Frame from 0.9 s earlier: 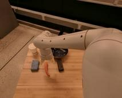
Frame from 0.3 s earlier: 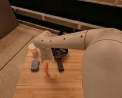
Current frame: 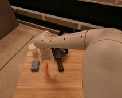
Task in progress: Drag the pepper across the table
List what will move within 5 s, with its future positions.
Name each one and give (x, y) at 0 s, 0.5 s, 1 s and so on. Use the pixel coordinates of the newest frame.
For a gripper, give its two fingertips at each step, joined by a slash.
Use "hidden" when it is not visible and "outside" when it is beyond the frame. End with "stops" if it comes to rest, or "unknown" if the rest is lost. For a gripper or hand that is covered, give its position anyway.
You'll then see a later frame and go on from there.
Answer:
red chili pepper: (47, 69) (47, 69) (47, 69) (47, 69) (47, 69) (47, 69) (47, 69) (46, 69) (47, 69) (48, 66) (48, 55)
robot's right gripper: (43, 64)/(54, 63) (43, 64)/(54, 63) (43, 64)/(54, 63) (43, 64)/(54, 63) (44, 63)/(55, 63) (42, 64)/(53, 64) (41, 66)/(52, 66) (44, 67)/(50, 66) (48, 66)/(48, 66) (48, 63)/(49, 63) (48, 51)/(49, 51)

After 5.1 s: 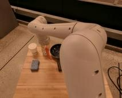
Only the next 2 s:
red chili pepper: (48, 52) (22, 42) hidden hidden hidden
robot's right gripper: (48, 50)/(49, 50) (29, 41)/(30, 41) outside outside outside

